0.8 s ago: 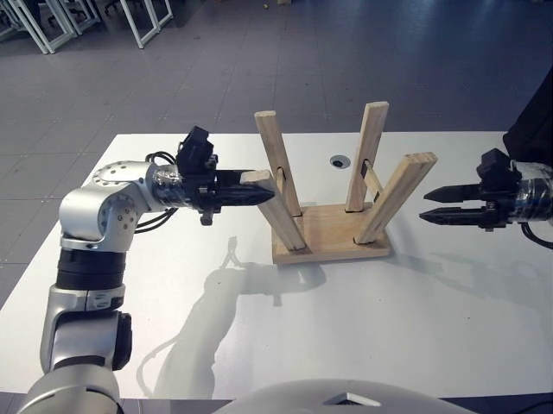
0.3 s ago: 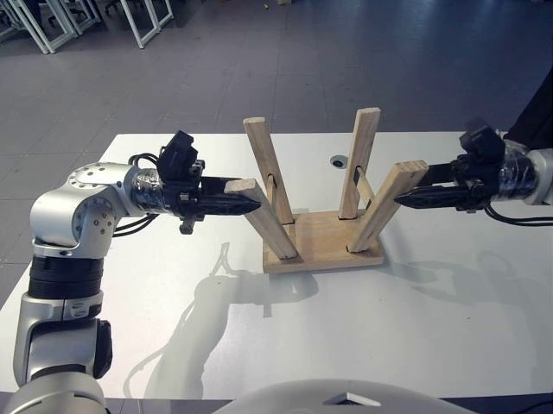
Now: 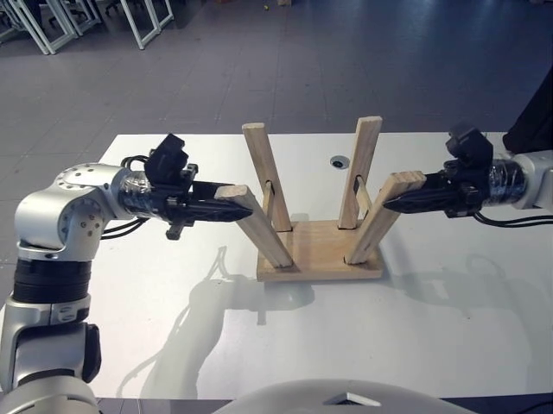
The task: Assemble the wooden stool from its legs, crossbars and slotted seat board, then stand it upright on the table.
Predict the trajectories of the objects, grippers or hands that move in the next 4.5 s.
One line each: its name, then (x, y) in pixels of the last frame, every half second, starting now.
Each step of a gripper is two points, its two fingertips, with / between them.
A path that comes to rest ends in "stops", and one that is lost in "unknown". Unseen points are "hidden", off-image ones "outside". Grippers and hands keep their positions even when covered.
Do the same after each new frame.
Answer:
wooden stool: (319, 207) (302, 236) (306, 217) (306, 217) (306, 217) (303, 206) (301, 200) (305, 208) stops
left gripper: (253, 212)/(246, 190) (233, 198)/(226, 184) (207, 199)/(197, 187) (237, 244)/(225, 218) (255, 259)/(243, 236) (255, 239)/(245, 223) (245, 212)/(239, 204) (247, 186)/(240, 195) (219, 151)/(230, 184) (215, 136)/(215, 149)
right gripper: (383, 205)/(393, 185) (359, 194)/(363, 199) (392, 204)/(404, 198) (377, 257)/(386, 231) (357, 273)/(365, 249) (348, 252)/(358, 234) (356, 223)/(362, 214) (360, 173)/(367, 183) (384, 133)/(383, 182) (403, 103)/(385, 145)

